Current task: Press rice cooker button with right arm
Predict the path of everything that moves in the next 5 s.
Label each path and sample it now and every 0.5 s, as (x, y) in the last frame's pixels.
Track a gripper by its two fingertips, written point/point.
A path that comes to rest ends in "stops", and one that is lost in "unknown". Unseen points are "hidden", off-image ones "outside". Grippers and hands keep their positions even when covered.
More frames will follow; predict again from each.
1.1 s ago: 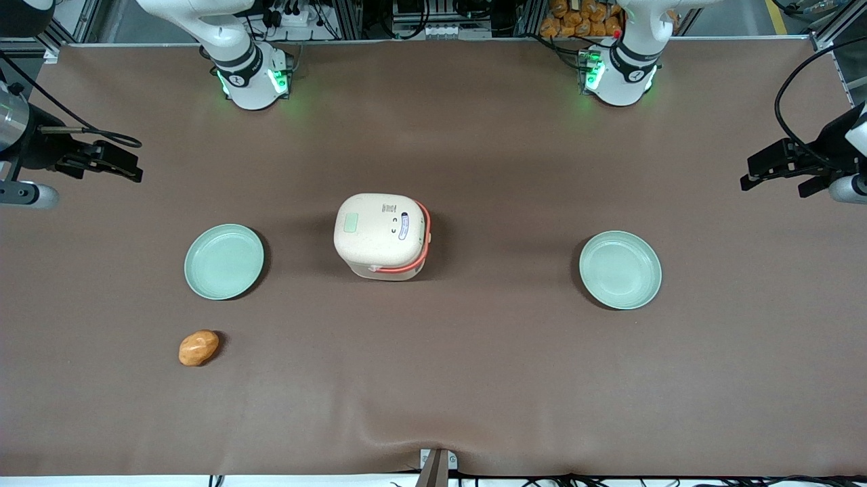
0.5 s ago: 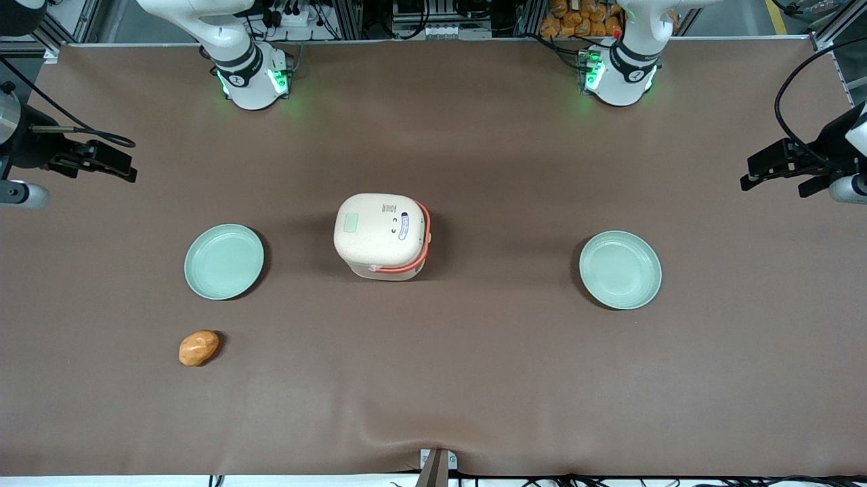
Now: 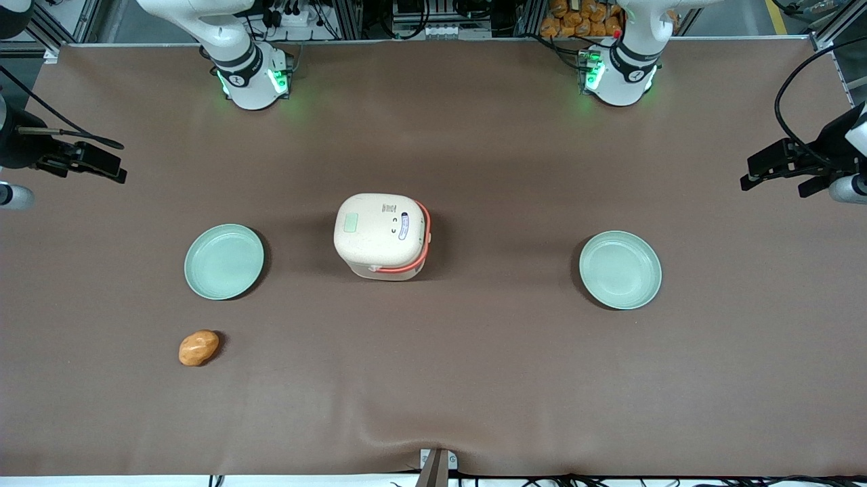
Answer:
gripper: (69, 172)/(123, 178) (89, 173)/(142, 175) (190, 173)/(237, 169) (296, 197)/(305, 197) (326, 224)/(331, 224) (339, 224)/(344, 224) (345, 222)/(350, 221) (346, 223)/(351, 223) (347, 224)/(352, 224) (341, 226)/(353, 224) (288, 215)/(328, 211)

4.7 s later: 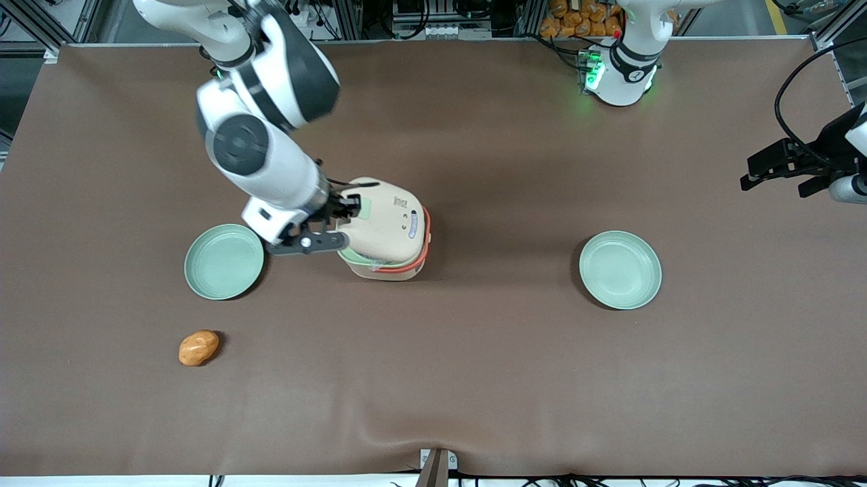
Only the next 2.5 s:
gripper: (330, 220)/(348, 218) (255, 209)/(303, 206) (144, 196)/(197, 199) (78, 180)/(134, 179) (39, 177)/(96, 176) (41, 169)/(97, 169)

